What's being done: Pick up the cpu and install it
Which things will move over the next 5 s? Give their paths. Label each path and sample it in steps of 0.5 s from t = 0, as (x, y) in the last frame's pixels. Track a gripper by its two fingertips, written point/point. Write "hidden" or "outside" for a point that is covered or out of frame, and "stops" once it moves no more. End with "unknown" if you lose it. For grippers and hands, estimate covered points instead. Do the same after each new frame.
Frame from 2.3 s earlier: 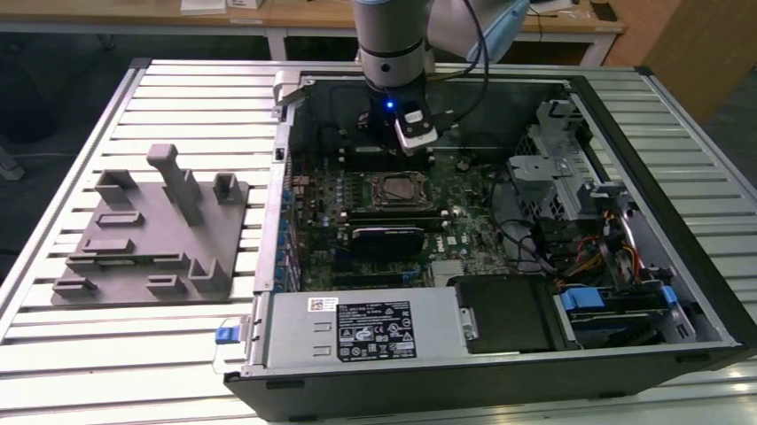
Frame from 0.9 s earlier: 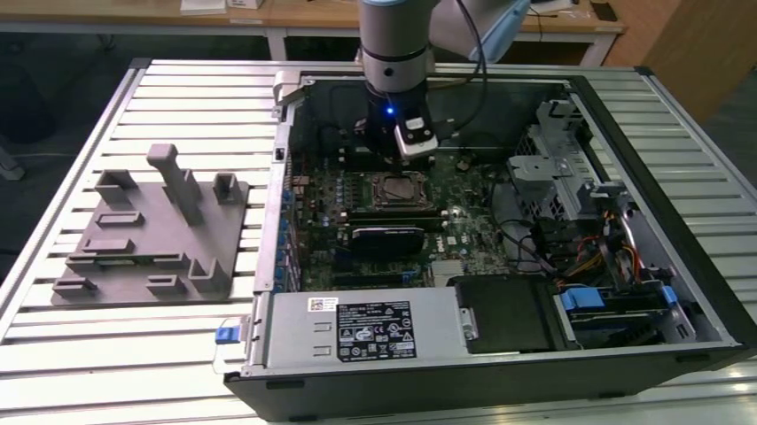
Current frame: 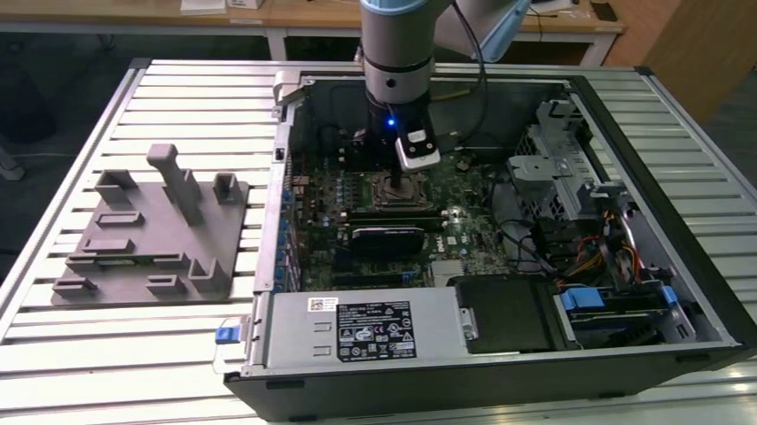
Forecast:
gripper: (396, 188)/(395, 188) (396, 188)/(395, 188) (396, 183)/(396, 183) (397, 177)/(397, 177) (398, 175)/(398, 175) (400, 173)/(400, 173) (400, 173)/(400, 173) (400, 173)/(400, 173) (400, 174)/(400, 174) (401, 177)/(401, 177) (401, 181)/(401, 181)

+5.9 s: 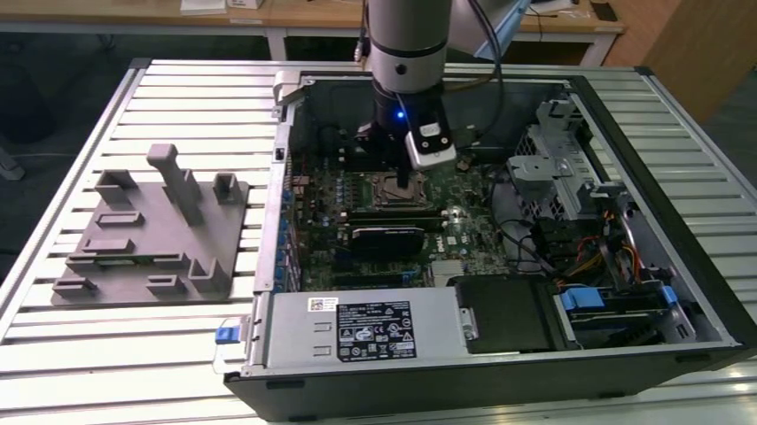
gripper: (403, 188)/(402, 188) (403, 192)/(403, 192) (403, 195)/(402, 195) (402, 197)/(402, 197) (400, 199)/(400, 199) (395, 203)/(395, 203) (389, 207)/(389, 206) (386, 208)/(386, 208) (383, 207)/(383, 207) stops

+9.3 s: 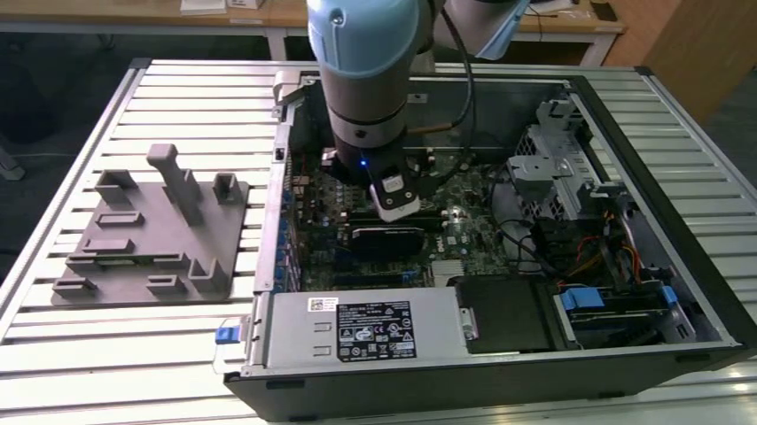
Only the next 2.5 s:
gripper: (373, 199)/(372, 199) (379, 201)/(379, 200) (389, 200)/(388, 200) (396, 201)/(396, 201) (401, 197)/(401, 197) (403, 195)/(403, 195)

